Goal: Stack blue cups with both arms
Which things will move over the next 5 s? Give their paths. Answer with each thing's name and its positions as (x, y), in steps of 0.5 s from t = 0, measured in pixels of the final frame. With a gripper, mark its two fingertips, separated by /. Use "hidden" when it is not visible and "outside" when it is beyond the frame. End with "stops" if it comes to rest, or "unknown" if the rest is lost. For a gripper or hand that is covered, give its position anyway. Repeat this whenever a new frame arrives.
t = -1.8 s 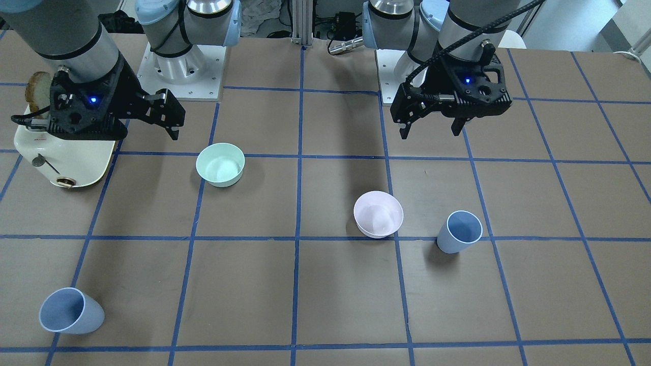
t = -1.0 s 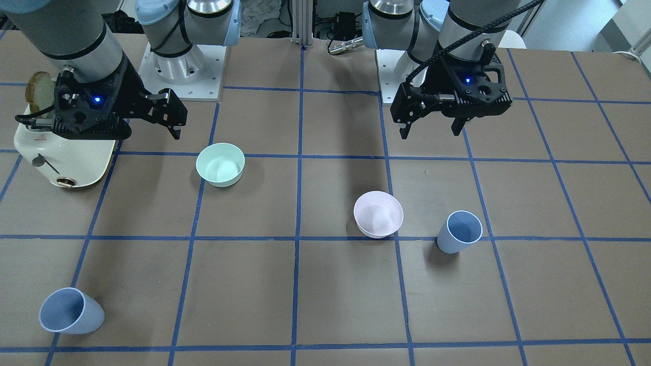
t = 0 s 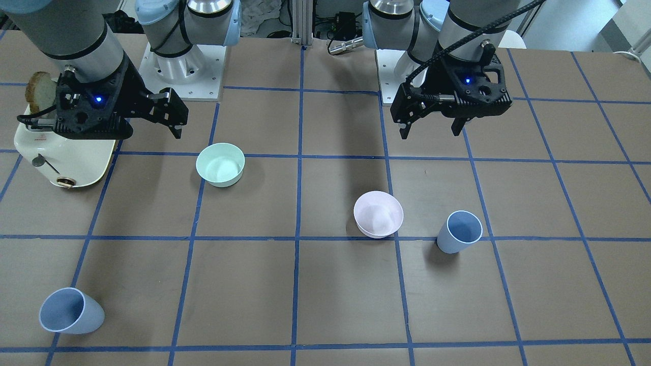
blue cup: (460, 232) (460, 232) (459, 232) (457, 232) (456, 233) (461, 242) (412, 242) (346, 240) (295, 239) (287, 244) (287, 244)
blue cup: (71, 311) (71, 311) (71, 311) (71, 311) (71, 311) (71, 311) (71, 311) (71, 311) (72, 307) (74, 292) (82, 271)
robot's left gripper: (452, 133)/(405, 137) (455, 138)/(409, 142) (468, 181)/(422, 183) (465, 228)/(424, 225) (459, 234)/(430, 232) (452, 242)/(449, 242) (413, 251)/(411, 251) (324, 240)/(322, 241) (283, 243)/(281, 244) (278, 251)/(276, 251) (297, 251)/(270, 259)
robot's right gripper: (178, 135)/(127, 135) (177, 135)/(126, 135) (164, 143)/(112, 142) (105, 194)/(49, 188) (49, 273)/outside (41, 292)/outside (54, 300)/(1, 306) (66, 302)/(16, 308) (64, 303)/(34, 306) (54, 295)/(51, 295) (60, 272)/(57, 272)

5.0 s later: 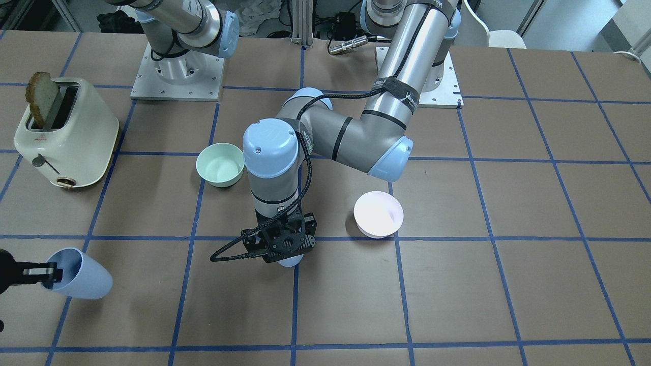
blue cup: (78, 273) (130, 239) (187, 215) (246, 216) (275, 231) (278, 233) stops
robot's left gripper: (296, 251)/(271, 258) (318, 229)/(273, 241) (383, 157)/(333, 166) (429, 122)/(382, 127) (458, 129)/(410, 128) (465, 127)/(417, 126) stops
robot's right gripper: (59, 275)/(55, 275) (90, 237)/(87, 237) (172, 209)/(168, 209) (232, 210)/(228, 210) (257, 226)/(254, 226) (261, 228)/(258, 227) (263, 220)/(260, 219) (267, 221)/(257, 220) (272, 222)/(231, 215) (228, 210)/(180, 203) (187, 180)/(136, 176)

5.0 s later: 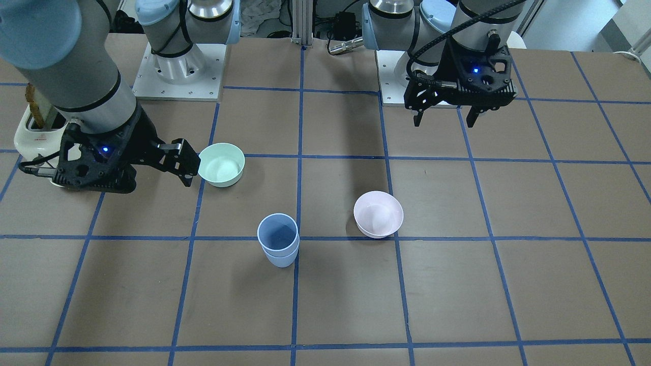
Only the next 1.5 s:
robot's right gripper: (188, 182)/(137, 177) (178, 144)/(127, 141) (173, 131)/(121, 126) (178, 129)/(126, 126)

